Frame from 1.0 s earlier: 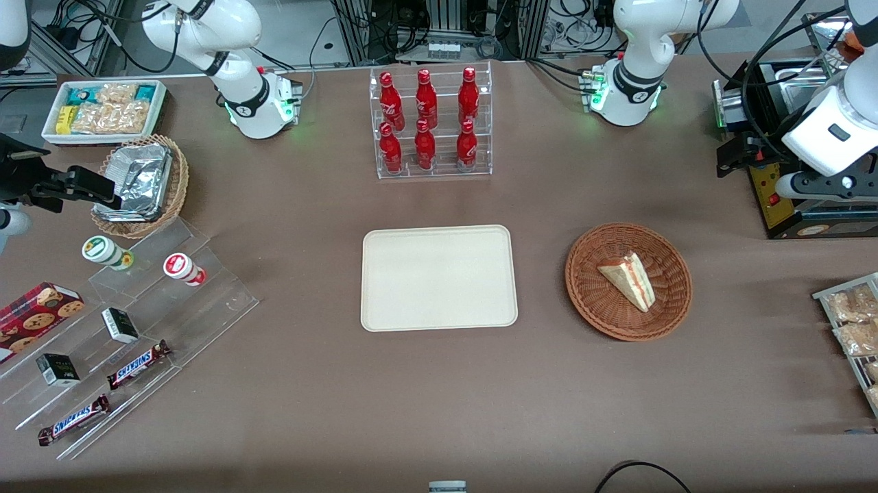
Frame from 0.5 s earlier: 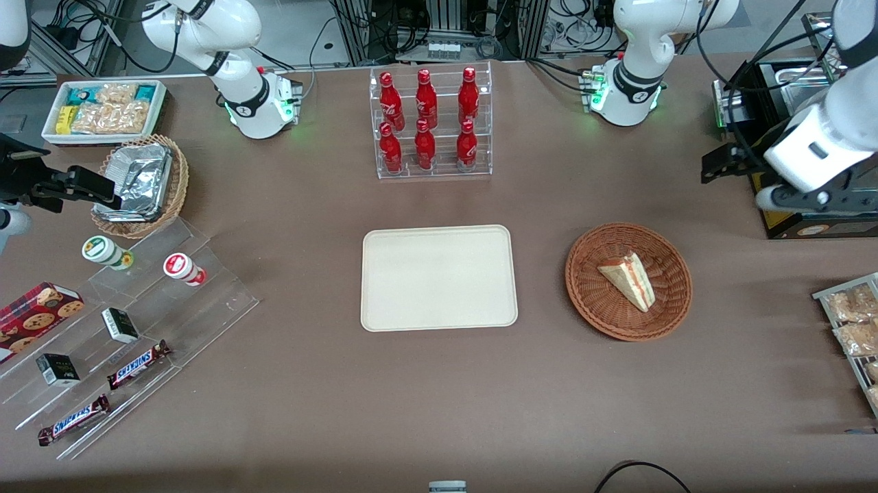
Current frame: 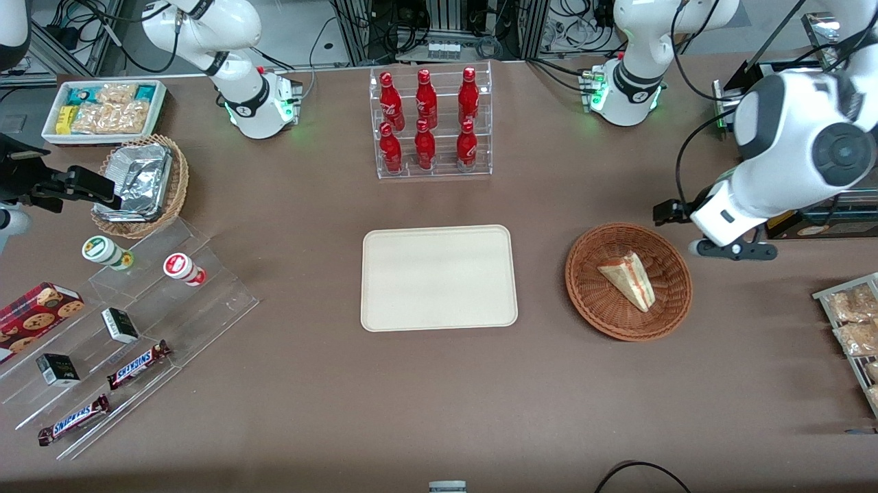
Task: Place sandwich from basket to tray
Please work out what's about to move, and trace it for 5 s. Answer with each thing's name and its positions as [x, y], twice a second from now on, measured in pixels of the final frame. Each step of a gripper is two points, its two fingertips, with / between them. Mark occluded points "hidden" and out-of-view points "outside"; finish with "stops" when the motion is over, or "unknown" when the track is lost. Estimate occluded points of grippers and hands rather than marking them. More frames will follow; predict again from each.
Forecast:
triangular sandwich: [628, 281] [628, 281] [628, 281] [628, 281] [628, 281] [628, 279] [626, 274] [577, 268] [502, 268] [455, 274] [441, 278]
gripper: [659, 221]/[704, 224] [647, 242]/[687, 238] [633, 266]/[665, 246] [624, 275]/[648, 250] [619, 282]/[640, 255] [620, 277]/[630, 263] [629, 260]/[634, 255] [574, 249]/[579, 245] [499, 246]/[505, 243] [446, 258]/[453, 256] [435, 264]/[441, 263]

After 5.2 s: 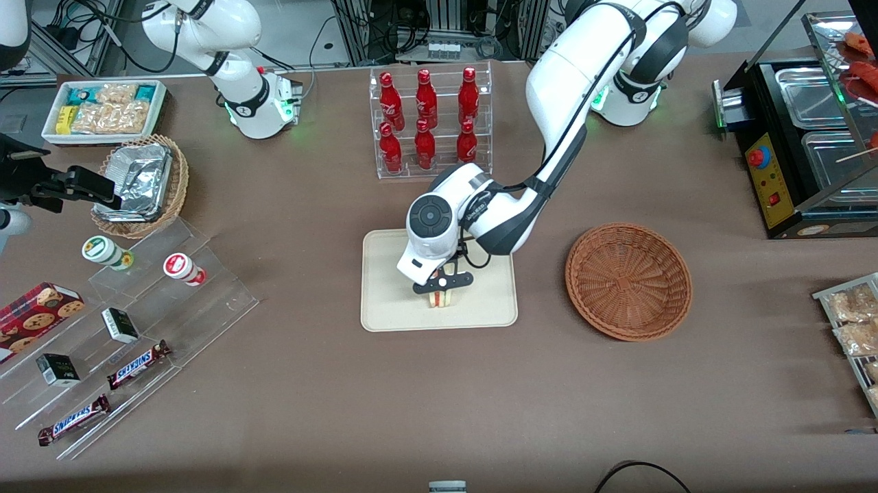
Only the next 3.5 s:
gripper: [436, 263]/[442, 262] [437, 263]/[443, 262] [423, 263]/[449, 257] [415, 253]/[452, 246] [416, 254]/[456, 246] [471, 258]/[513, 250] [554, 242]/[600, 241] [652, 216]/[703, 219]

